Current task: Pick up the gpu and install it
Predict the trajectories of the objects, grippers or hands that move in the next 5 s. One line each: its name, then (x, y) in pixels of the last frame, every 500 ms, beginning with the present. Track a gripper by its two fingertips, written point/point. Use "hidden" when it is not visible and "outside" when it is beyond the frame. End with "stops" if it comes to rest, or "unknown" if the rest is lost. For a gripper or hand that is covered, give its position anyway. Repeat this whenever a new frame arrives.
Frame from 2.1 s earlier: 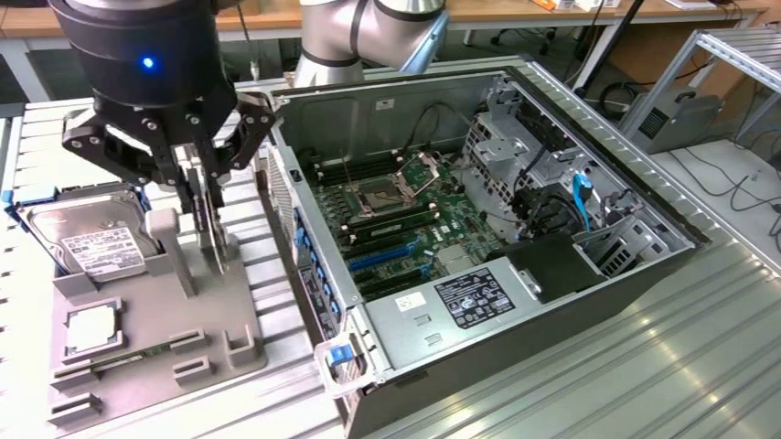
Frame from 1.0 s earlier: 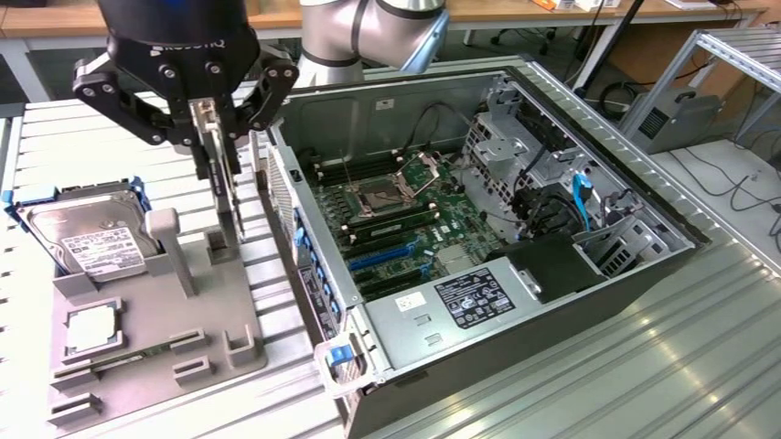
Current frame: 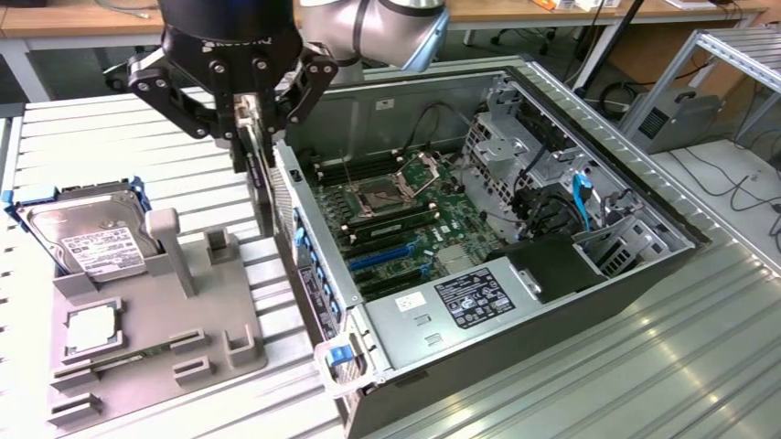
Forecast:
graphics card: (256, 172) (275, 168) (294, 165) (312, 162) (331, 158) (348, 155) (365, 151) (390, 146) (414, 141) (436, 137) (453, 130)
black two-finger gripper: (242, 172)/(269, 167) (262, 168)/(288, 164) (280, 164)/(306, 160) (298, 161)/(323, 157) (316, 157)/(341, 153) (334, 153)/(358, 150) (351, 150)/(373, 146) (379, 146)/(398, 141) (405, 142)/(423, 136) (430, 138)/(445, 132) (449, 133)/(464, 127)

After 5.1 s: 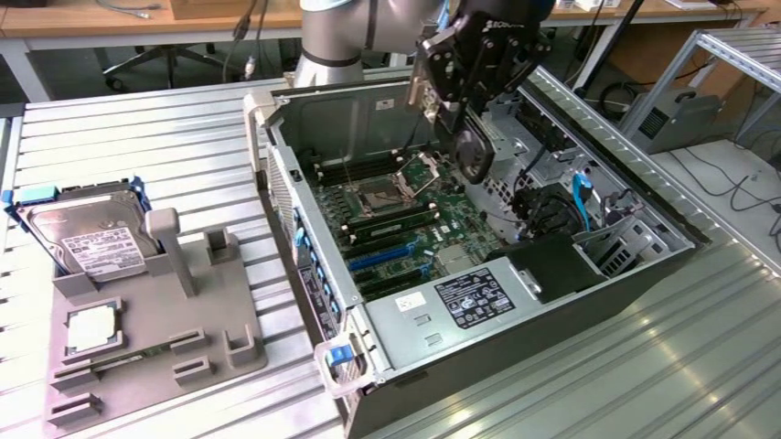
graphics card: (456, 129) (473, 124) (487, 120) (499, 117) (511, 114) (521, 111) stops
black two-finger gripper: (453, 132)/(467, 126) (470, 128)/(484, 121) (484, 125)/(498, 118) (497, 122)/(510, 115) (509, 120)/(522, 113) (519, 118)/(533, 111) stops

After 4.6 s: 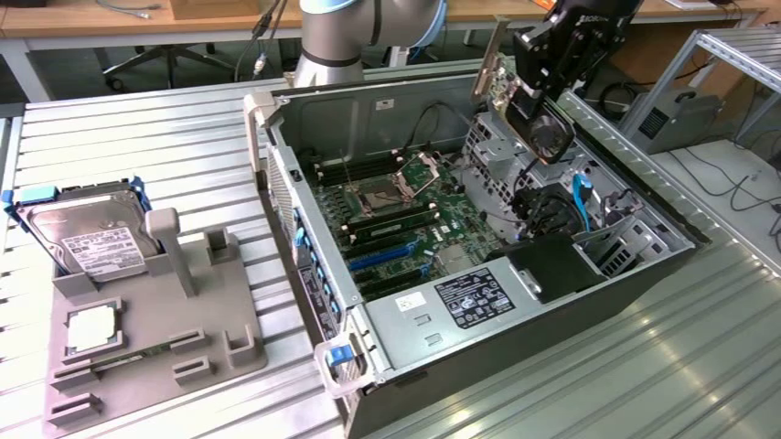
black two-finger gripper: (525, 117)/(537, 110) (526, 117)/(537, 110) (526, 118)/(537, 110) (527, 118)/(537, 110) (528, 119)/(537, 110) (529, 119)/(537, 110) (530, 119)/(537, 110) (532, 119)/(538, 110) (535, 120)/(539, 110) stops

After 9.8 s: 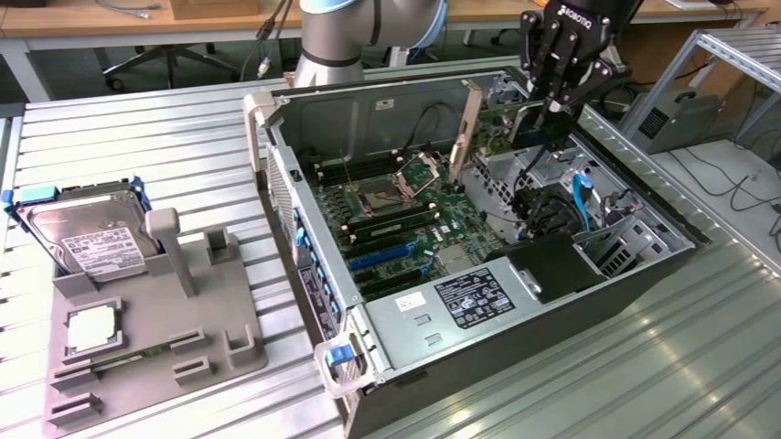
graphics card: (514, 128) (514, 128) (513, 128) (511, 127) (509, 126) (508, 125) (506, 124) (506, 124) (505, 124) (503, 127) (499, 134)
black two-finger gripper: (548, 124)/(539, 115) (548, 124)/(539, 115) (547, 124)/(539, 115) (545, 124)/(537, 115) (544, 124)/(536, 115) (542, 124)/(534, 115) (540, 124)/(533, 115) (540, 124)/(533, 115) (540, 124)/(532, 115) (538, 128)/(530, 118) (533, 135)/(526, 126)

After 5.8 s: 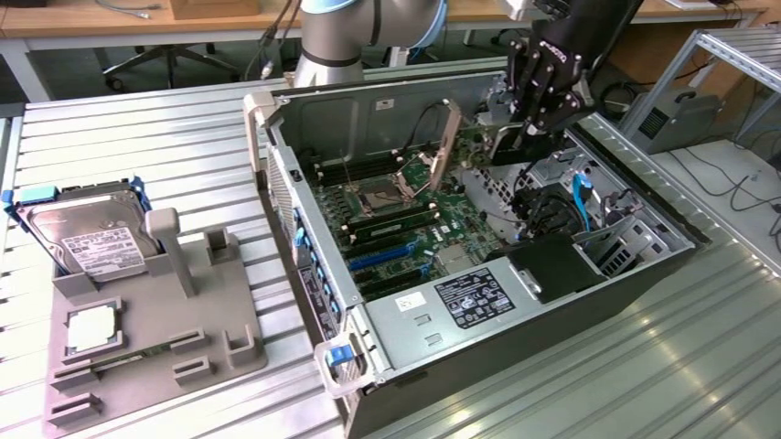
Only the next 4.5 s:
graphics card: (495, 145) (495, 148) (491, 150) (487, 151) (481, 154) (476, 157) (470, 159) (465, 162) stops
black two-finger gripper: (528, 145)/(521, 135) (528, 147)/(520, 137) (524, 148)/(517, 139) (520, 150)/(512, 140) (514, 152)/(506, 143) (508, 155)/(500, 145) (502, 157)/(494, 148) (495, 160)/(488, 150) stops

